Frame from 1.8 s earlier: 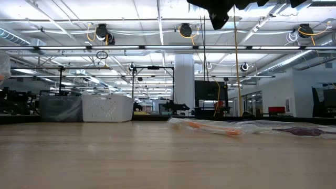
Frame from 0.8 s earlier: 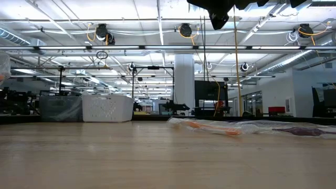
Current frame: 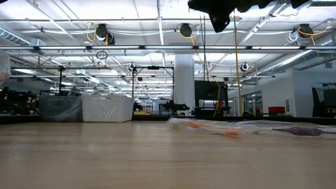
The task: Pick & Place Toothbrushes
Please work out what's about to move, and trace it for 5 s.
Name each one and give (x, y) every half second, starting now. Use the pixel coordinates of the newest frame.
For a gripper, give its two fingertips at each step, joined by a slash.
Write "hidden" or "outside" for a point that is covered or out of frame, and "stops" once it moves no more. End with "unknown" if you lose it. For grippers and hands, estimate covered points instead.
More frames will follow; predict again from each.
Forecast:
purple toothbrush in clear wrapper: (297, 130) (297, 130) (297, 130) (297, 130) (301, 131) (292, 130) (235, 62) (219, 16) (209, 100) (200, 125) (198, 125)
robot's left gripper: outside (56, 18)/(59, 4) (100, 30)/(105, 20) (108, 53)/(114, 46) (108, 53)/(114, 46) (108, 53)/(114, 46) (121, 40)/(127, 29) outside (194, 12)/outside (192, 31)/(197, 15) (175, 72)/(180, 62)
robot's right gripper: outside/(190, 3) (210, 48)/(208, 53) (258, 103)/(256, 105) (275, 116)/(272, 119) (283, 132)/(279, 133) (274, 130)/(274, 130) (233, 50)/(233, 50) outside outside outside outside

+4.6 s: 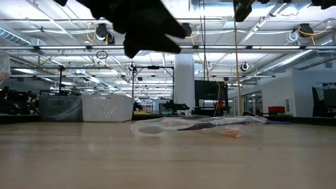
purple toothbrush in clear wrapper: (198, 125) (198, 125) (198, 125) (198, 125) (198, 125) (195, 103) (190, 57) (198, 19) (202, 6) hidden hidden
robot's left gripper: (183, 49)/(187, 35) (173, 74)/(178, 65) (175, 72)/(180, 62) (174, 73)/(179, 63) (174, 73)/(179, 63) (174, 73)/(179, 63) (179, 66)/(185, 56) (189, 31)/(198, 19) (184, 21)/(194, 8) outside outside
robot's right gripper: outside (223, 22)/(223, 22) (244, 88)/(237, 91) (242, 110)/(232, 114) (247, 130)/(237, 130) (239, 124)/(238, 124) (215, 67)/(215, 68) (216, 29)/(216, 30) (222, 2)/(222, 2) outside outside

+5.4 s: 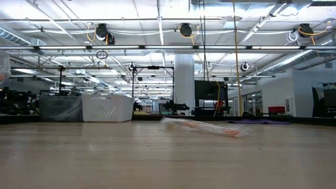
purple toothbrush in clear wrapper: hidden hidden (151, 4) (118, 22) (81, 47) (66, 67) (58, 81) (53, 87) (53, 88) (57, 87) (61, 86)
robot's left gripper: outside outside outside (117, 3)/(117, 3) (84, 37)/(84, 37) (72, 55)/(72, 55) (68, 70)/(68, 70) (63, 75)/(63, 75) (53, 82)/(58, 84) (48, 79)/(62, 84) (58, 74)/(72, 78)
robot's right gripper: outside outside outside outside/(226, 2) outside/(226, 1) outside/(226, 1) outside/(226, 1) outside/(226, 1) outside/(226, 2) outside/(225, 5) outside/(225, 5)

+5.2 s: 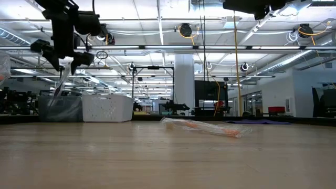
orange toothbrush in clear wrapper: (204, 128) (204, 128) (204, 128) (204, 128) (204, 128) (191, 128) (195, 94) (197, 54) (195, 16) hidden hidden
robot's left gripper: (58, 71)/(72, 74) (77, 65)/(90, 65) (99, 65)/(108, 61) (102, 54)/(109, 46) (98, 44)/(104, 34) (97, 58)/(104, 50) (97, 64)/(104, 58) (116, 48)/(124, 35) (149, 6)/outside outside outside
robot's right gripper: (226, 0)/(224, 6) (222, 17)/(221, 21) (211, 48)/(209, 53) (211, 91)/(210, 94) (211, 120)/(210, 123) (205, 135)/(205, 137) (213, 137)/(213, 137) (206, 50)/(206, 50) (207, 4)/(207, 4) outside outside

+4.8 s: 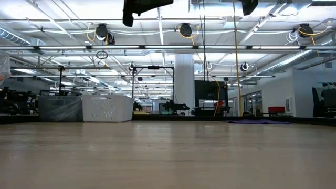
orange toothbrush in clear wrapper: hidden hidden hidden (198, 3) (170, 2) hidden hidden hidden hidden hidden hidden
robot's left gripper: (174, 0)/outside outside outside outside outside outside outside outside outside outside outside
robot's right gripper: outside outside outside outside outside stops

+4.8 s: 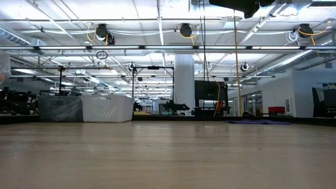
robot's left gripper: outside outside (72, 11)/(72, 5) (97, 27)/(97, 22) (79, 44)/(77, 39) (76, 50)/(74, 46) stops
robot's right gripper: outside/(211, 1) outside/(211, 0) (223, 6)/(221, 11) (252, 19)/(250, 24) (266, 23)/(264, 29) (267, 34)/(265, 39) (281, 46)/(273, 51) (284, 46)/(274, 48) (282, 52)/(274, 56) (278, 44)/(271, 49) (262, 44)/(259, 49)

